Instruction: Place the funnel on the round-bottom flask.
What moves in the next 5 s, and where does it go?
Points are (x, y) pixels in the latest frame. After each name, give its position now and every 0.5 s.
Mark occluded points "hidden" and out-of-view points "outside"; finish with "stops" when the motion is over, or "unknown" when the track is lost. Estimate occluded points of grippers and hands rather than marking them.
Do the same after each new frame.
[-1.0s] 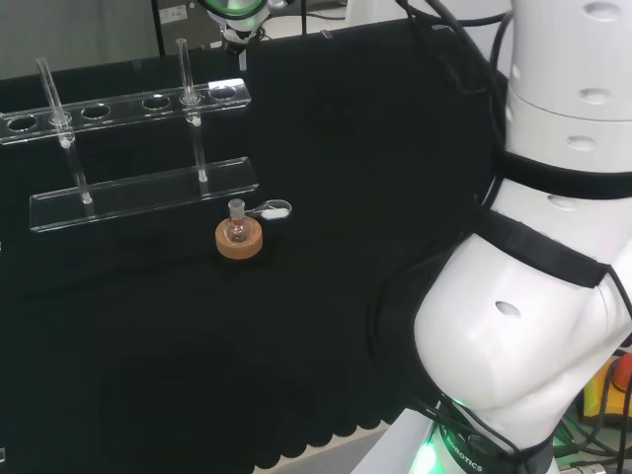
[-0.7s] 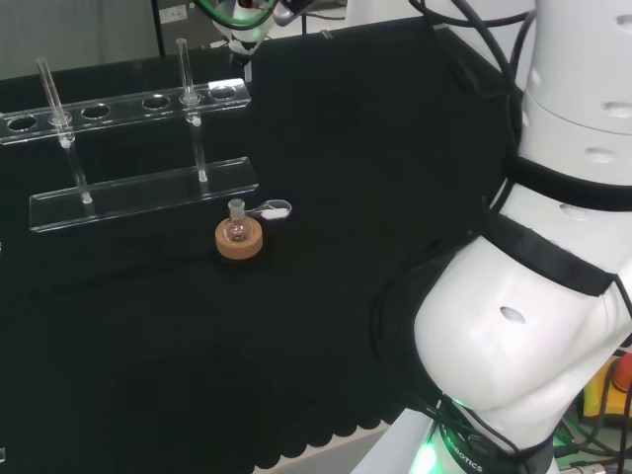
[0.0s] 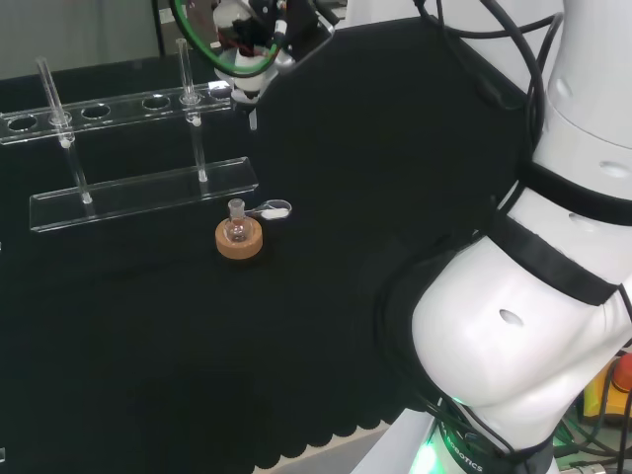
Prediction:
translucent plastic funnel: (247, 92) (250, 125) (236, 154) (230, 158) (228, 160) (228, 164) (227, 167) (227, 171) (228, 175) (231, 179) (232, 183)
robot's hand: (242, 81) (244, 117) (232, 149) (222, 154) (224, 155) (223, 157) (222, 160) (222, 162) (223, 167) (226, 168) (228, 176)

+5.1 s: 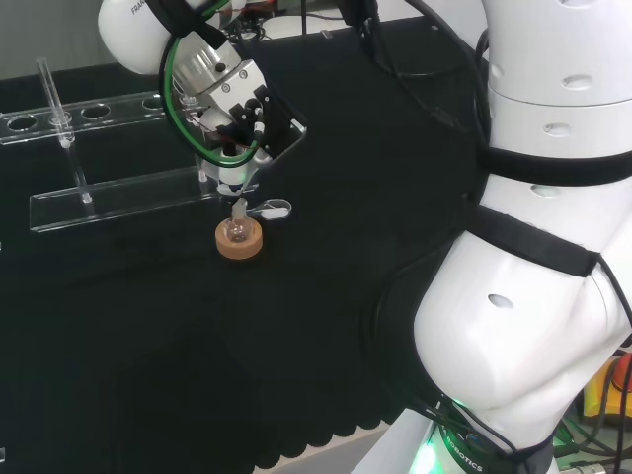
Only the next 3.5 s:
robot's hand: (227, 177) (219, 181) (221, 178) (224, 177) (225, 180) (229, 174) (229, 166) (212, 147)

